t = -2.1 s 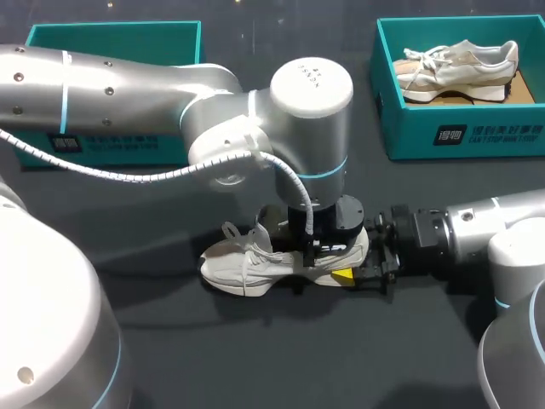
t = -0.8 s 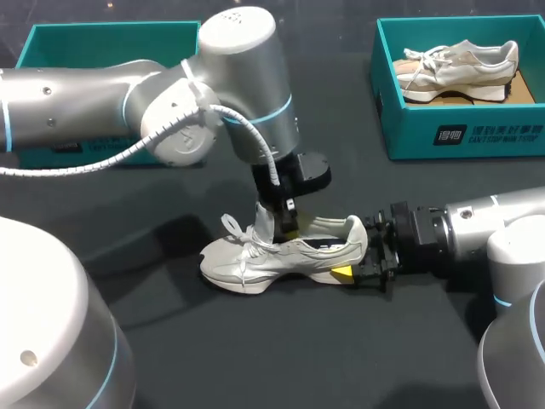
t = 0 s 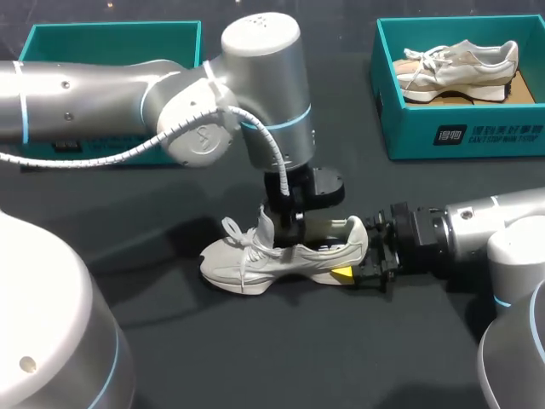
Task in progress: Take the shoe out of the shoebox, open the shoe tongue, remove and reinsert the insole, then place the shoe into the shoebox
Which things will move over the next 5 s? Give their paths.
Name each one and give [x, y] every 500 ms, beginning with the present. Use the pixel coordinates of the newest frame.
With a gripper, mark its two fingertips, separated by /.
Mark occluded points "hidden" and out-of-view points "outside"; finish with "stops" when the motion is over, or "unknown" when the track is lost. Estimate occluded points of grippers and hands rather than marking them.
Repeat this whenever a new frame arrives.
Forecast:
blue and black insole: [286, 257] [287, 258] [287, 258] [287, 253] [288, 249] [290, 245] [293, 243] stops
robot's left gripper: [300, 249]/[300, 255] [307, 254]/[308, 268] [307, 251]/[308, 259] [303, 243]/[303, 244] [297, 234]/[297, 234] [297, 225]/[297, 226] [301, 222]/[302, 222] [310, 221]/[311, 222] [306, 212]/[311, 228] [312, 216]/[317, 235] [323, 219]/[323, 222]

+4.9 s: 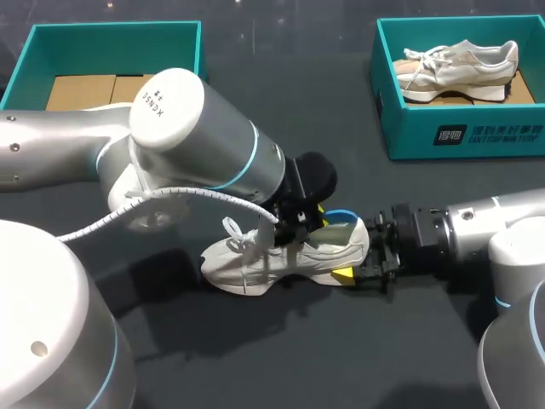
blue and black insole: [292, 243] [295, 234] [298, 237] [301, 239] [301, 234] [313, 225] [333, 194] [324, 182] [341, 176] [340, 176] [320, 194]
robot's left gripper: [320, 219]/[323, 227] [324, 209]/[325, 211] [329, 205]/[334, 219] [324, 215]/[331, 232] [331, 221]/[332, 223] [344, 211]/[345, 214] [367, 185]/[368, 187] [352, 171]/[352, 173] [384, 156]/[385, 158] [366, 153]/[366, 155] [348, 170]/[349, 172]

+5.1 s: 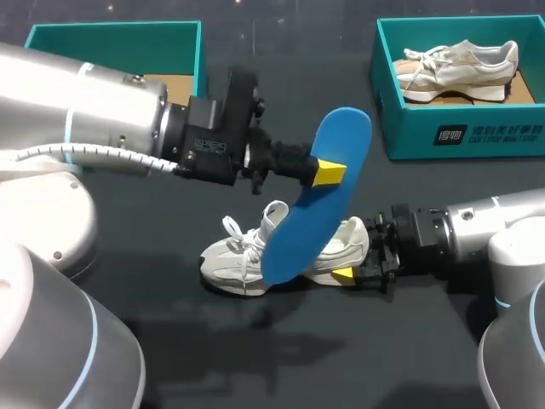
blue and black insole: [316, 199] [300, 197] [285, 198] [281, 204] stops
robot's left gripper: [342, 172]/[343, 174] [319, 164]/[320, 165] [298, 165]/[299, 167] [293, 170]/[293, 171] stops
robot's right gripper: [333, 274]/[330, 240] [333, 274]/[330, 240] [333, 274]/[330, 240] [333, 274]/[330, 240] [333, 274]/[330, 240] [334, 276]/[330, 240] [347, 279]/[343, 243] [364, 270]/[362, 236] [364, 270]/[362, 236] [359, 261]/[365, 227] [353, 261]/[365, 226]

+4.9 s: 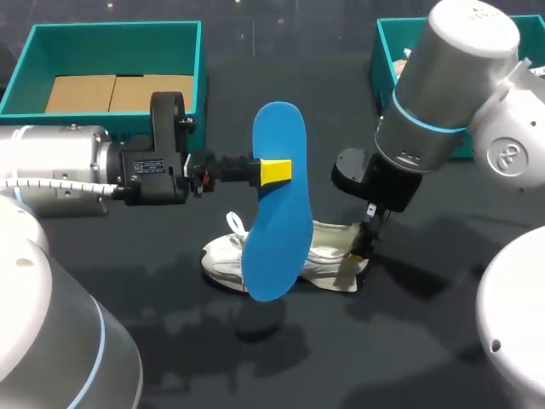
white sneaker: [287, 256] [287, 256] [287, 256] [287, 256] [287, 257] [288, 259] [291, 254] [296, 247] [303, 240] [305, 238] [296, 241]
robot's right gripper: [354, 261]/[366, 225] [346, 262]/[358, 225] [325, 249]/[333, 209] [313, 251]/[319, 212] [311, 254]/[313, 224] [312, 247]/[312, 242] [315, 244]/[315, 242] [323, 236]/[324, 235] [329, 237]/[331, 236] [329, 241]/[331, 240] [317, 245]/[319, 245]

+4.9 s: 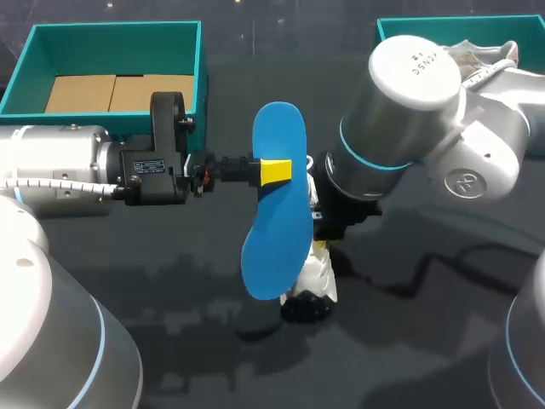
blue and black insole: [278, 204] [278, 204] [278, 204] [278, 204] [278, 199] [278, 187] [279, 173] [281, 158] [283, 142] [282, 154] [285, 156]
robot's left gripper: [290, 168]/[290, 169] [290, 168]/[290, 169] [290, 168]/[290, 169] [290, 168]/[290, 169] [290, 168]/[290, 169] [291, 162]/[291, 164] [283, 143]/[284, 146] [288, 134]/[288, 137] [291, 141]/[291, 145] [292, 163]/[292, 167] [297, 179]/[296, 182]
robot's right gripper: [318, 244]/[320, 244] [316, 252]/[318, 252] [310, 253]/[323, 253] [301, 235]/[344, 237] [305, 207]/[345, 216] [331, 191]/[360, 210] [343, 175]/[361, 202] [346, 164]/[362, 197] [349, 144]/[362, 181] [354, 131]/[360, 173] [349, 125]/[352, 169]

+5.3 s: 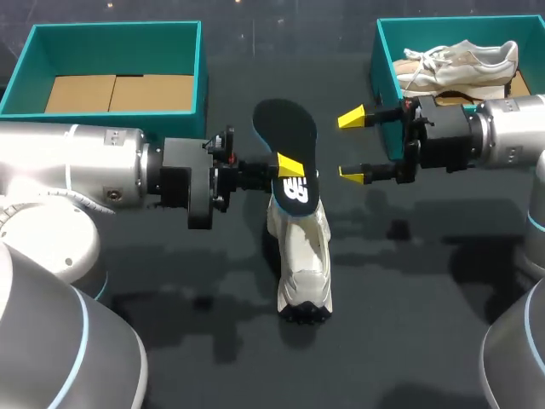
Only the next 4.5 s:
blue and black insole: [288, 156] [292, 151] [298, 151] [300, 150] [299, 150] [299, 158] [298, 164] stops
robot's left gripper: [302, 175]/[302, 177] [307, 171]/[307, 173] [314, 170]/[313, 172] [315, 172]/[315, 174] [315, 173]/[315, 176] [298, 160]/[291, 185] [263, 146]/[244, 186] [239, 112]/[214, 153] [250, 91]/[209, 124] [282, 73]/[237, 110]
robot's right gripper: [338, 126]/[339, 169] [324, 127]/[325, 167] [305, 133]/[305, 154] [301, 141]/[300, 153] [300, 146]/[300, 149] [302, 153]/[302, 155] [300, 160]/[300, 162] stops

